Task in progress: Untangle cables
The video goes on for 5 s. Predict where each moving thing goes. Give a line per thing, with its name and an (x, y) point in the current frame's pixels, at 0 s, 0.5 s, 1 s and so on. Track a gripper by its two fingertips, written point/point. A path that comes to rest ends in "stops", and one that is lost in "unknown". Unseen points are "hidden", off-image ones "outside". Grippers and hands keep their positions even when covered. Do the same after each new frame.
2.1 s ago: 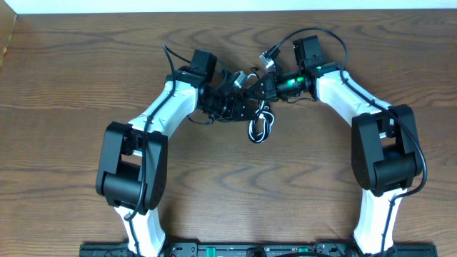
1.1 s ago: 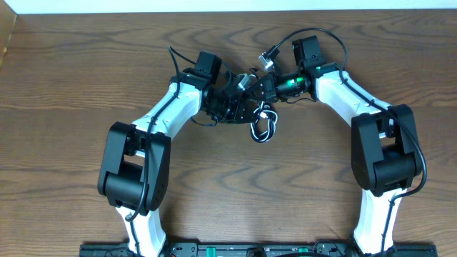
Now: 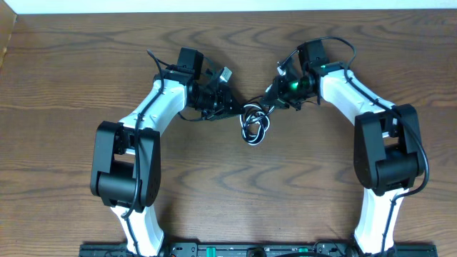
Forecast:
black cable: (256, 119) (261, 127) (258, 123) (258, 124) (258, 124) (258, 125) (257, 120) (256, 116) (250, 117) (241, 119) (235, 116)
white cable: (255, 122) (261, 130) (259, 124) (259, 126) (258, 126) (258, 126) (257, 124) (255, 122) (248, 121) (240, 124) (236, 125)
robot's left gripper: (243, 111)/(244, 111) (243, 118)/(253, 115) (241, 124)/(255, 121) (253, 127)/(256, 127) (253, 126)/(255, 126) (252, 126)/(256, 126) (252, 125)/(253, 125) (251, 115)/(252, 114) (250, 106)/(251, 105) (247, 105)/(248, 104) (231, 111)/(232, 110)
robot's right gripper: (261, 102)/(261, 102) (253, 101)/(253, 101) (247, 96)/(247, 96) (246, 97)/(246, 97) (249, 97)/(249, 97) (250, 97)/(250, 97) (251, 97)/(251, 97) (261, 104)/(261, 104) (258, 104)/(258, 104) (241, 104)/(241, 104) (234, 111)/(243, 110)

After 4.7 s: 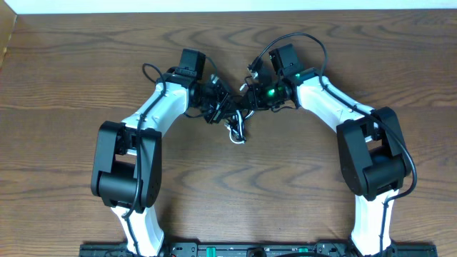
white cable: (238, 125) (236, 125) (238, 128) (241, 131) (239, 132) (237, 132) (239, 130) (237, 130) (231, 133) (238, 138) (240, 138)
robot's left gripper: (242, 109)/(243, 108) (229, 111)/(229, 110) (229, 112)/(230, 111) (240, 115)/(241, 114) (239, 115)/(240, 114) (241, 116)/(242, 116) (247, 104)/(248, 103) (231, 104)/(232, 103) (232, 108)/(233, 107) (238, 110)/(239, 110) (240, 111)/(241, 110)
robot's right gripper: (238, 105)/(238, 105) (237, 115)/(247, 113) (240, 108)/(246, 103) (234, 130)/(238, 124) (231, 143)/(237, 136) (232, 142)/(235, 139) (232, 129)/(232, 127) (244, 111)/(242, 109) (250, 112)/(252, 104) (232, 132)/(240, 120) (229, 135)/(234, 128)

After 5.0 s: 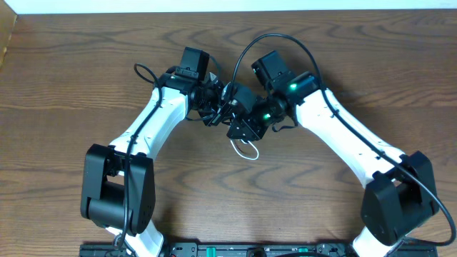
black cable: (232, 121) (233, 123) (233, 125) (232, 125) (227, 126) (227, 127) (227, 131) (226, 133) (220, 131) (218, 132) (223, 141)
white cable: (240, 138) (238, 139) (236, 139) (234, 136) (224, 141) (227, 144) (231, 148) (231, 148) (229, 147) stops
robot's left gripper: (240, 111)/(241, 110) (240, 111)/(241, 110) (236, 111)/(237, 110) (220, 115)/(221, 114) (213, 115)/(214, 114) (219, 116)/(220, 115) (225, 118)/(226, 117) (227, 117)/(228, 116) (223, 114)/(224, 113) (219, 112)/(220, 111) (218, 110)/(219, 110)
robot's right gripper: (229, 135)/(234, 128) (228, 132)/(228, 132) (227, 132)/(227, 132) (248, 110)/(248, 110) (255, 111)/(256, 104) (231, 129)/(237, 116) (220, 142)/(226, 128) (218, 142)/(220, 137) (217, 149)/(217, 149) (225, 141)/(225, 141) (238, 119)/(238, 117)

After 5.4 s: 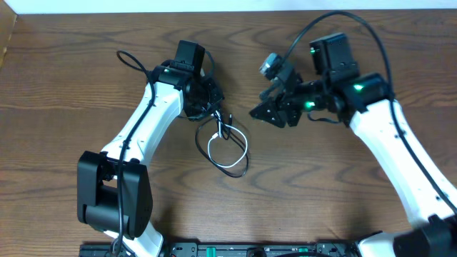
black cable: (221, 141) (227, 144) (233, 147) (232, 147) (225, 146) (212, 143) (204, 149) (204, 157) (216, 152) stops
white cable: (226, 142) (231, 145) (236, 147) (235, 147) (229, 146) (219, 142) (211, 145) (210, 150) (216, 149) stops
robot's left gripper: (219, 106)/(220, 106) (229, 111)/(230, 111) (228, 113)/(229, 112) (228, 113)/(229, 112) (225, 113)/(226, 113) (208, 107)/(209, 106) (198, 107)/(199, 106) (200, 126)/(201, 125) (199, 119)/(218, 112) (198, 117)/(214, 114) (201, 127)/(215, 125)
robot's right gripper: (251, 113)/(260, 99) (233, 131)/(238, 121) (227, 139)/(228, 136) (225, 140)/(227, 133) (223, 136)/(223, 136) (224, 145)/(224, 145) (225, 142)/(224, 140) (249, 115)/(252, 112) (264, 106)/(277, 99) (251, 120)/(259, 117) (244, 135)/(257, 131)

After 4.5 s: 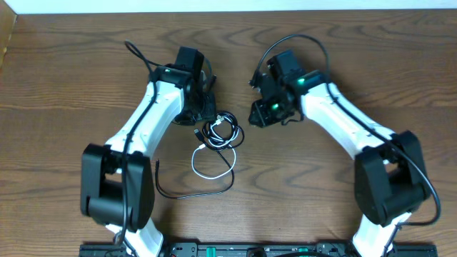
black cable: (214, 151) (215, 151) (222, 148) (234, 147) (236, 147) (236, 148) (236, 148) (239, 145) (244, 147) (249, 154) (249, 155)
white cable: (217, 147) (217, 147) (224, 146) (237, 144) (238, 145) (238, 146) (238, 147) (241, 143) stops
robot's left gripper: (199, 118)/(214, 116) (200, 127)/(214, 125) (212, 125)/(217, 124) (233, 124)/(235, 123) (228, 123)/(233, 122) (224, 125)/(235, 125) (227, 127)/(238, 127) (223, 126)/(234, 126) (217, 126)/(227, 125) (214, 124)/(226, 123) (192, 117)/(206, 113)
robot's right gripper: (250, 121)/(258, 119) (244, 135)/(257, 131) (256, 130)/(272, 125) (262, 135)/(277, 129) (271, 131)/(287, 125) (264, 131)/(280, 123) (264, 141)/(282, 134) (283, 124)/(302, 119) (327, 116)/(347, 116) (316, 120)/(336, 119) (267, 101)/(281, 94)

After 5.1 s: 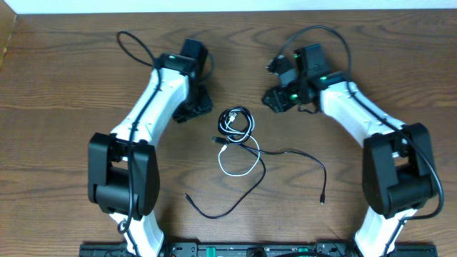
black cable: (249, 155) (250, 155) (256, 155) (263, 156) (266, 154) (268, 152) (268, 150) (267, 150) (269, 152) (266, 151) (265, 150)
white cable: (239, 141) (239, 142) (247, 142) (255, 142) (259, 141) (261, 140) (261, 137) (261, 137) (262, 139) (259, 139) (257, 137)
robot's left gripper: (188, 118)/(203, 113) (184, 125)/(199, 120) (200, 123)/(215, 118) (224, 124)/(240, 121) (236, 133)/(253, 132) (234, 134)/(246, 131) (219, 152)/(230, 150) (245, 118)/(253, 117) (258, 124)/(264, 124) (263, 116)/(264, 116) (266, 104)/(267, 104)
robot's right gripper: (262, 100)/(275, 93) (246, 116)/(254, 107) (273, 124)/(287, 115) (269, 122)/(289, 111) (271, 125)/(287, 116) (282, 118)/(289, 116) (280, 116)/(290, 113) (280, 110)/(294, 107) (283, 110)/(297, 108) (273, 113)/(286, 110) (282, 99)/(291, 100)

